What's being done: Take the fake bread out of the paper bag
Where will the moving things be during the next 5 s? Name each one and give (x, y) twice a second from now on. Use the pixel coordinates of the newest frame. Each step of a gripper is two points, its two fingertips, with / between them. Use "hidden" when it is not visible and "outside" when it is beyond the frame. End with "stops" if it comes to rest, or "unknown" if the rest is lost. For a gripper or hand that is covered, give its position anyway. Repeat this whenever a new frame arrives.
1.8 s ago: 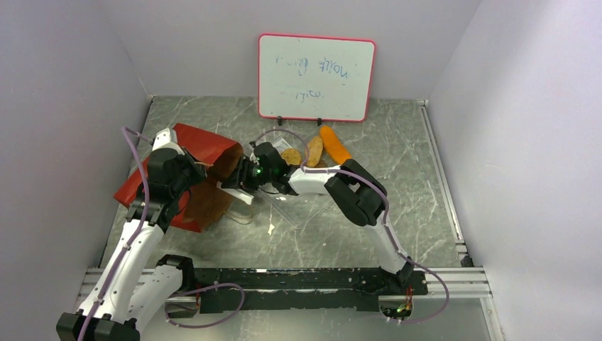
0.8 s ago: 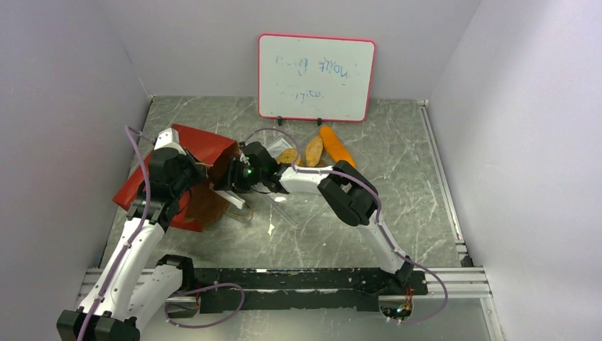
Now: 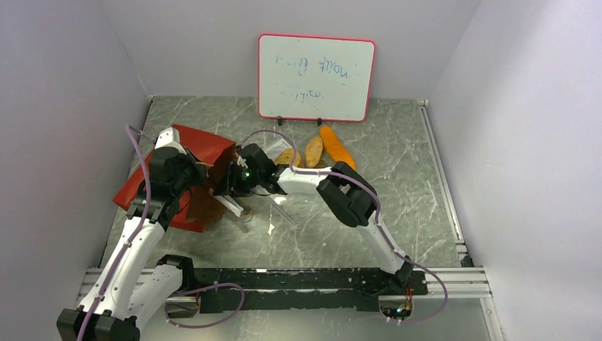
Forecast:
metal tongs with white handles: (202, 185) (195, 182) (208, 182) (235, 193) (262, 205) (290, 217) (318, 228) (316, 233) stops
robot's left gripper: (205, 164)/(207, 164) (206, 163)/(208, 163) (200, 163)/(201, 163) (195, 163)/(197, 162) (195, 160)/(197, 159) (193, 155)/(194, 153) (192, 154)/(194, 152) (191, 151)/(193, 150) (190, 150)/(192, 149) (188, 146)/(190, 144) (188, 146)/(190, 144)
robot's right gripper: (214, 195)/(221, 196) (206, 189)/(212, 191) (221, 191)/(223, 191) (246, 194)/(247, 195) (273, 211)/(274, 212) (307, 228)/(309, 228) (324, 235)/(326, 235) (324, 238)/(334, 240) (326, 236)/(336, 239) (322, 239)/(333, 241) (323, 239)/(327, 239)

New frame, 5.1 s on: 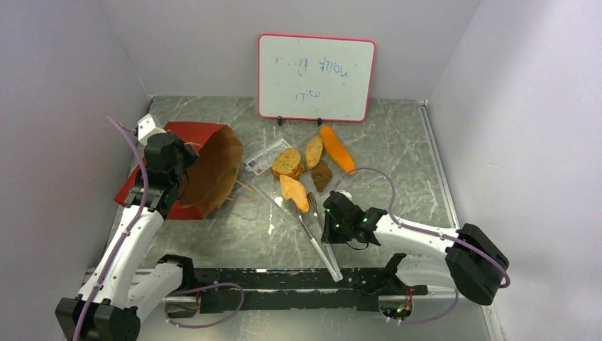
red paper bag: (183, 171) (183, 171) (187, 171) (199, 173) (211, 175) (219, 154) (228, 141) (213, 134) (217, 150) (217, 139) (216, 138)
metal tongs with white handles: (317, 235) (317, 242) (319, 249) (318, 231) (317, 213) (349, 176) (379, 163) (383, 169) (381, 177) stops
robot's left gripper: (188, 146)/(190, 144) (188, 146)/(190, 144) (185, 142)/(188, 140) (181, 137)/(182, 136) (180, 125)/(181, 124) (189, 108)/(189, 107) (204, 99)/(203, 98) (179, 98)/(178, 97) (190, 108)/(190, 107) (189, 101)/(188, 100) (188, 98)/(187, 97)
robot's right gripper: (323, 239)/(325, 239) (324, 246)/(326, 246) (325, 251)/(327, 251) (319, 240)/(320, 240) (323, 211)/(325, 211) (356, 176)/(358, 176) (386, 169)/(387, 170) (387, 177)/(388, 178) (381, 182)/(389, 187) (385, 171)/(397, 179) (334, 134)/(348, 138)

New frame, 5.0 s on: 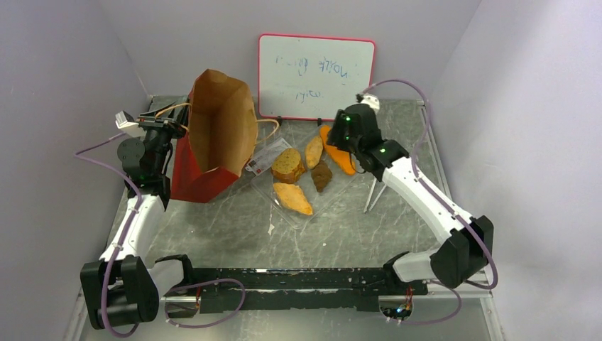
red paper bag: (215, 138) (217, 138) (214, 138) (215, 137) (214, 135) (215, 135) (216, 135) (216, 136) (213, 142) (209, 148) (205, 148)
robot's left gripper: (188, 98)/(187, 97) (188, 98)/(187, 97) (188, 98)/(188, 98) (189, 99)/(188, 98) (193, 106)/(188, 100) (185, 119)/(186, 106) (178, 137)/(182, 122) (187, 141)/(190, 127) (178, 143)/(180, 135) (164, 149)/(167, 140) (155, 149)/(156, 146)
robot's right gripper: (328, 134)/(342, 138) (267, 152)/(281, 153) (244, 156)/(258, 157) (236, 152)/(248, 153) (245, 152)/(246, 152) (244, 139)/(245, 139) (241, 137)/(242, 137) (244, 140)/(245, 140) (246, 136)/(247, 136) (230, 123)/(231, 123) (226, 129)/(227, 129)

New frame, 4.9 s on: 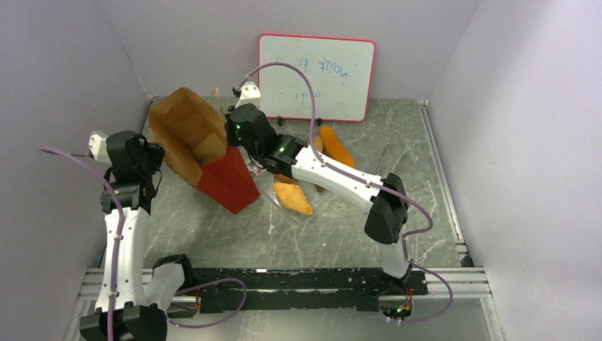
red paper bag: (203, 150) (210, 143) (213, 138) (216, 138) (203, 140) (198, 153) (196, 157) (195, 156) (201, 157) (205, 159) (205, 161)
robot's left gripper: (158, 147)/(159, 144) (162, 140)/(167, 133) (156, 149)/(167, 139) (162, 149)/(176, 138) (161, 138)/(171, 124) (166, 124)/(173, 118) (178, 109)/(184, 107) (192, 108)/(196, 107) (197, 113)/(200, 112) (202, 117)/(203, 117) (204, 117)/(205, 117)
robot's right gripper: (226, 126)/(227, 126) (225, 122)/(226, 122) (221, 116)/(222, 116) (216, 116)/(217, 116) (214, 122)/(215, 122) (220, 132)/(229, 131) (241, 109)/(256, 105) (241, 138)/(255, 132) (246, 137)/(260, 131) (249, 120)/(266, 111) (245, 126)/(260, 117)

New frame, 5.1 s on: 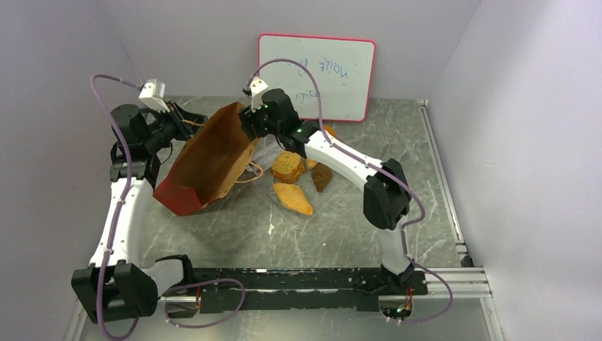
red paper bag: (204, 161) (204, 156) (200, 147) (203, 145) (204, 149) (200, 150) (198, 150) (199, 147) (201, 138) (202, 133) (213, 122)
robot's left gripper: (204, 116)/(206, 117) (200, 115)/(203, 114) (186, 117)/(195, 112) (186, 126)/(196, 120) (185, 124)/(195, 116) (186, 119)/(190, 116) (184, 119)/(190, 114) (188, 124)/(195, 120) (190, 136)/(200, 131) (190, 153)/(202, 148) (190, 158)/(203, 152)
robot's right gripper: (243, 127)/(256, 118) (247, 126)/(247, 126) (245, 122)/(246, 122) (245, 111)/(246, 111) (248, 117)/(249, 117) (246, 113)/(246, 113) (240, 110)/(241, 110) (239, 104)/(239, 103) (235, 92)/(236, 91) (238, 97)/(239, 97) (248, 85)/(249, 84)

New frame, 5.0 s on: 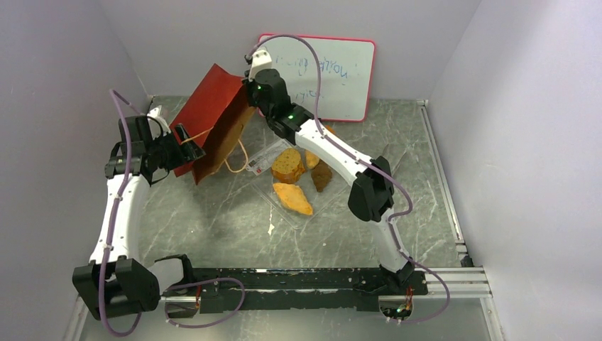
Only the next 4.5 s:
red paper bag: (213, 122) (214, 122) (217, 119) (223, 104) (217, 108) (219, 115) (212, 122) (209, 126) (215, 128) (209, 126)
robot's left gripper: (190, 158)/(203, 152) (204, 171)/(219, 167) (189, 176)/(216, 168) (193, 179)/(220, 172) (187, 167)/(202, 162) (189, 159)/(197, 158) (199, 176)/(222, 176) (201, 176)/(225, 174) (212, 176)/(240, 175) (215, 183)/(245, 182)
robot's right gripper: (248, 85)/(249, 85) (241, 77)/(242, 77) (237, 80)/(237, 79) (237, 62)/(239, 62) (237, 64)/(238, 64) (235, 62)/(236, 62) (231, 70)/(232, 70) (224, 79)/(225, 79) (225, 77)/(225, 77) (227, 81)/(228, 81)

